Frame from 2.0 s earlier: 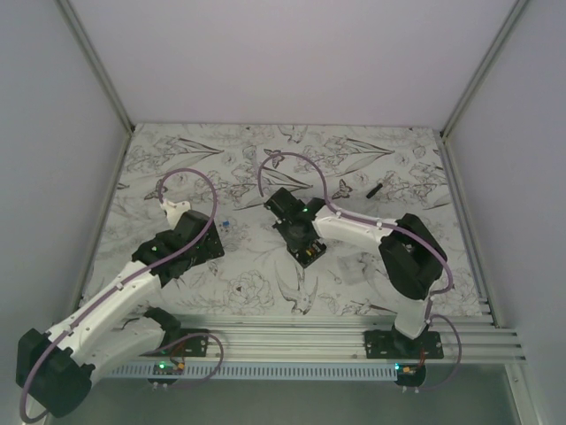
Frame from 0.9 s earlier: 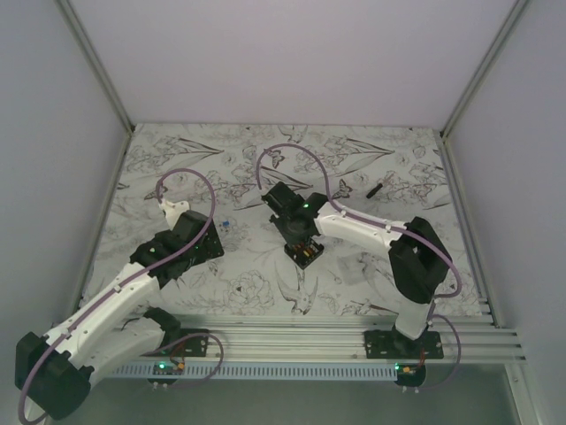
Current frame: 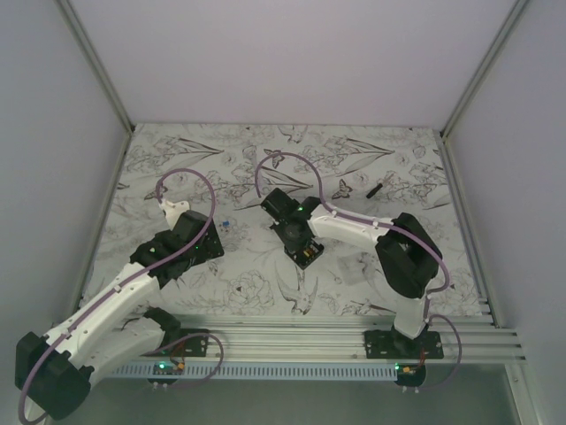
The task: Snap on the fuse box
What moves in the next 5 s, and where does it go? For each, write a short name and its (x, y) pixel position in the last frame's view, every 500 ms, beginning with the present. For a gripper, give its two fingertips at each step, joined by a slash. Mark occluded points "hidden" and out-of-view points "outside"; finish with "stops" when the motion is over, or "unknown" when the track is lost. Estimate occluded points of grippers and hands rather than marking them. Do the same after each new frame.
small blue fuse: (225, 224) (225, 224) (225, 224) (225, 224) (225, 224) (225, 224) hidden (225, 224) (226, 224) (227, 224) (239, 229)
robot's left gripper: (184, 256)/(216, 246) (184, 256)/(216, 246) (184, 255)/(216, 245) (187, 258)/(219, 248) (192, 259)/(224, 250) (199, 254)/(231, 245) (210, 234)/(235, 228) (220, 225)/(232, 222) (223, 224)/(231, 223) (226, 224)/(231, 223) (235, 224)/(240, 222)
robot's right gripper: (295, 250)/(295, 250) (296, 251)/(296, 251) (293, 250)/(295, 249) (303, 242)/(313, 237) (316, 245)/(330, 242) (309, 258)/(319, 255) (315, 253)/(336, 247) (318, 250)/(342, 244) (318, 252)/(342, 246) (318, 252)/(342, 246) (309, 248)/(332, 238)

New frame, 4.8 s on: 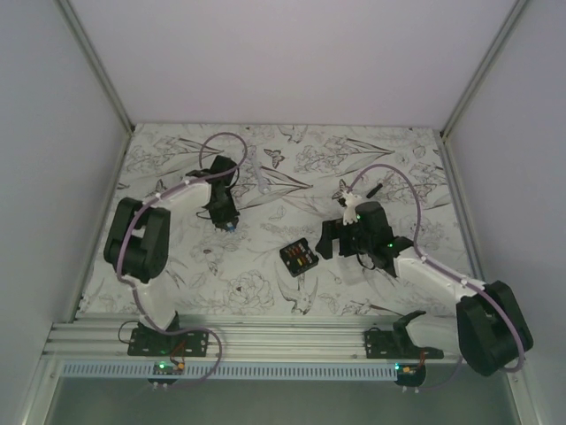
small blue fuse: (232, 229) (255, 229) (258, 234) hidden hidden hidden (278, 225) (276, 234) (278, 241) hidden hidden
robot's left gripper: (230, 229)/(235, 227) (251, 226)/(257, 224) (251, 232)/(256, 229) (257, 229)/(262, 226) (259, 228)/(263, 224) (257, 229)/(266, 223) (241, 221)/(265, 227) (259, 224)/(270, 239) (274, 233)/(277, 239) (277, 235)/(279, 240) (278, 238)/(279, 240)
robot's right gripper: (316, 248)/(340, 241) (289, 250)/(307, 236) (273, 247)/(286, 233) (260, 241)/(269, 232) (259, 231)/(263, 228) (261, 230)/(261, 230) (275, 225)/(275, 225) (278, 235)/(278, 235) (278, 243)/(278, 243) stops

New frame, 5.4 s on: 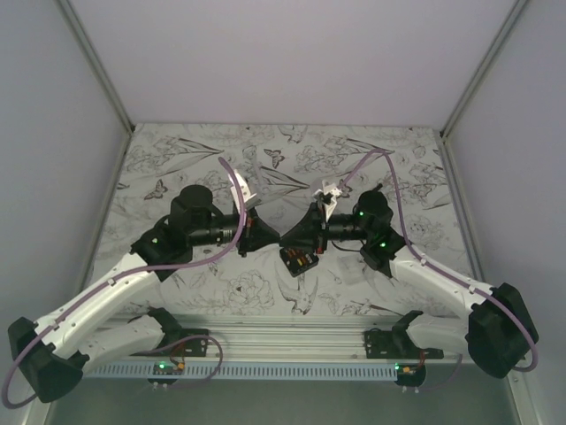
black fuse box: (299, 257) (299, 257) (299, 257) (291, 261) (287, 263) stops
small blue fuse: hidden hidden (256, 246) (260, 250) (266, 255) (272, 261) (274, 265) stops
robot's left gripper: (279, 236)/(280, 237) (261, 231)/(262, 231) (255, 241)/(256, 241) (260, 247)/(261, 247) (265, 251)/(266, 251) (273, 255)/(274, 255) (276, 261)/(277, 261) stops
robot's right gripper: (279, 243)/(279, 241) (302, 228)/(308, 222) (323, 242)/(331, 241) (312, 260)/(317, 258) (302, 267)/(306, 265) (303, 266)/(309, 263) (316, 252)/(341, 245) (341, 236)/(371, 236) (351, 233)/(382, 236) stops

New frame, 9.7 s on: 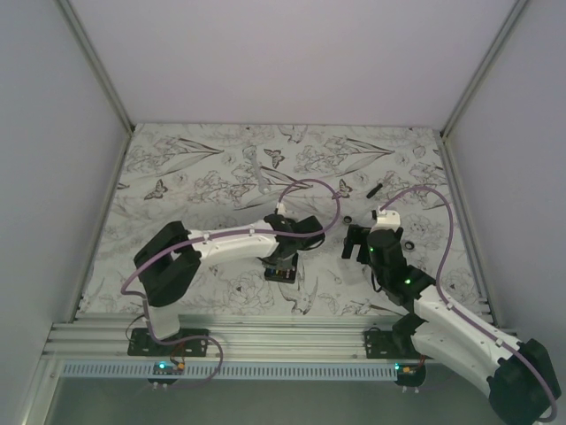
robot's right gripper: (346, 239)/(375, 241) (345, 239)/(375, 241) (345, 239)/(375, 241) (345, 239)/(375, 241) (345, 240)/(374, 241) (345, 240)/(374, 241) (345, 240)/(374, 241) (344, 239)/(374, 241) (344, 239)/(374, 241) (344, 240)/(373, 241) (329, 243)/(357, 239)

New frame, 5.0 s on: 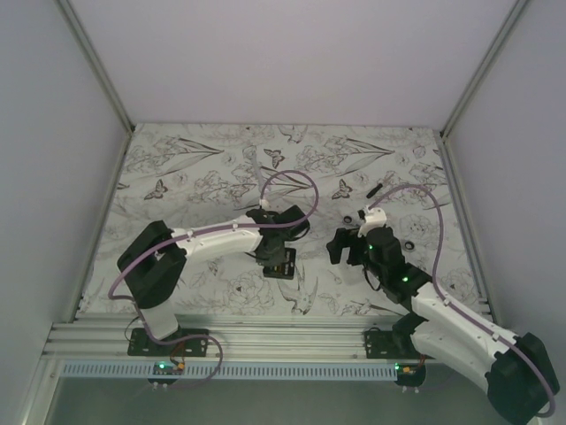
clear plastic fuse box cover: (352, 269) (352, 269) (352, 269) (352, 269) (352, 270) (349, 272) (339, 275) (323, 275) (316, 277) (309, 270) (303, 259)
robot's left gripper: (270, 264)/(272, 264) (250, 260)/(256, 259) (255, 269)/(261, 269) (260, 270)/(269, 270) (235, 271)/(253, 268) (233, 273)/(252, 270) (232, 274)/(252, 270) (233, 276)/(253, 272) (233, 276)/(254, 272) (226, 274)/(254, 266) (222, 270)/(251, 260)
robot's right gripper: (328, 244)/(355, 240) (316, 254)/(341, 249) (321, 255)/(348, 251) (349, 248)/(378, 251) (352, 255)/(378, 262) (341, 264)/(360, 267) (334, 270)/(353, 271) (325, 274)/(337, 275) (326, 275)/(327, 274) (324, 267)/(325, 267) (311, 253)/(312, 253)

